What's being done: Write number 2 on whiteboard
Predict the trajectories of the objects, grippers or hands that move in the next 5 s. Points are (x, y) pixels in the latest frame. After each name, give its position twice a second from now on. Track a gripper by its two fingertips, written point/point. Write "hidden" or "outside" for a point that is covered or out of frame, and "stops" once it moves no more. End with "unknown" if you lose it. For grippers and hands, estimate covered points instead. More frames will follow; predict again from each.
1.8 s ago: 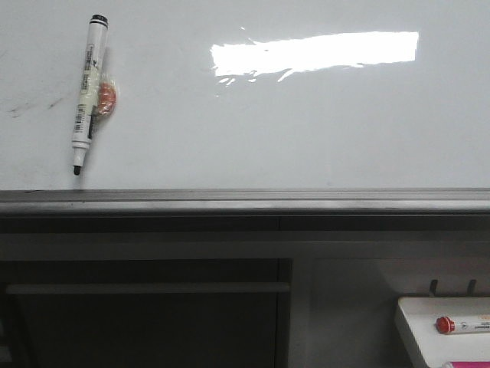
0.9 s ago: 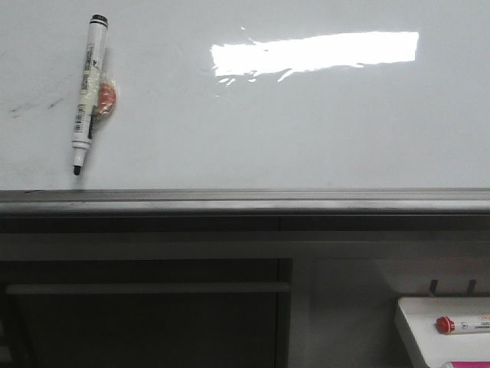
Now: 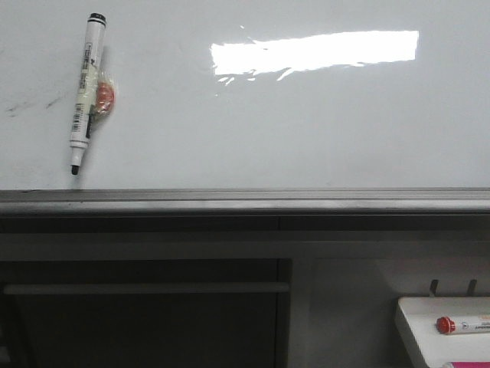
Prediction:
black marker with taped red magnet: (90, 92) (90, 92) (90, 92) (90, 92) (92, 93) (92, 89) (87, 24) (67, 23) (59, 32) (62, 32) (64, 34)
left gripper: outside outside outside (115, 107)/(58, 115) (113, 127)/(70, 133) (105, 135)/(73, 139) (104, 63)/(71, 59) (58, 93)/(23, 77) (36, 120)/(0, 98) stops
right gripper: outside outside outside outside outside outside outside outside outside (34, 32)/(132, 15) (47, 31)/(139, 15)

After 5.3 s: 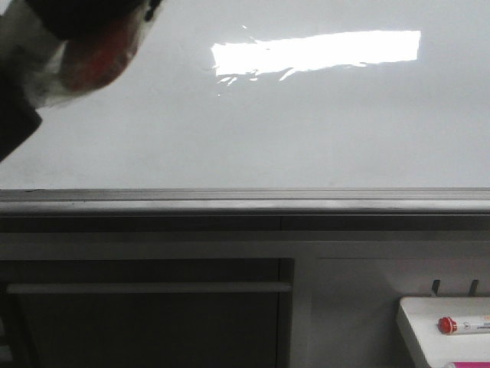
black marker with taped red magnet: (65, 37) (57, 11) hidden (212, 6) (194, 16) (195, 17) (183, 29) (182, 31) (216, 10) (256, 42) (256, 80)
left gripper: (36, 121)/(0, 100) (47, 96)/(0, 81) outside outside outside outside outside outside outside outside outside
right gripper: (60, 29)/(145, 15) outside outside outside (189, 11)/(211, 13) (189, 13)/(211, 15) (174, 24)/(196, 26) (173, 26)/(194, 29) (212, 8)/(231, 8) (251, 37)/(272, 39) (249, 74)/(271, 76)

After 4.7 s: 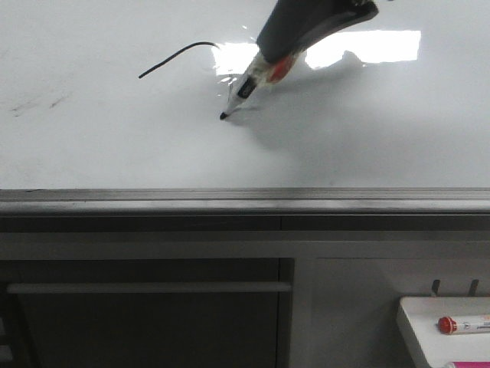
black marker with taped red magnet: (272, 61) (246, 92) (313, 71) hidden hidden hidden hidden hidden hidden hidden hidden
right gripper: (265, 54)/(287, 57) (238, 88)/(260, 89) (304, 67)/(326, 67) outside outside outside outside outside outside outside outside

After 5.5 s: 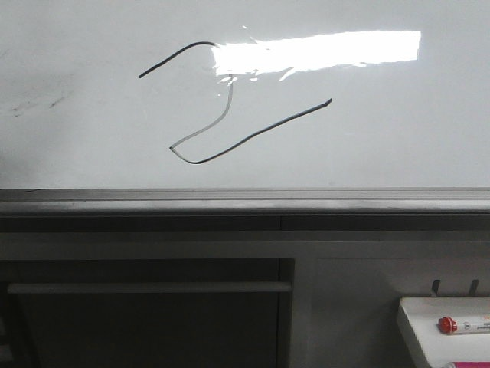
black marker with taped red magnet: hidden hidden (64, 52) (72, 57) (70, 64) (70, 66) (70, 66) (70, 66) (70, 66) (74, 66) (83, 66)
left gripper: outside outside (75, 89)/(40, 87) (81, 94)/(46, 92) (100, 92)/(55, 97) (90, 37)/(8, 46) outside outside outside outside outside

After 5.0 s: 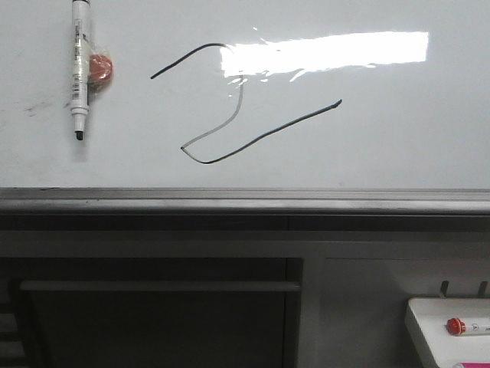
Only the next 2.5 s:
black marker with taped red magnet: (83, 66) (79, 66) (75, 66) (74, 66) (69, 67) (68, 67)

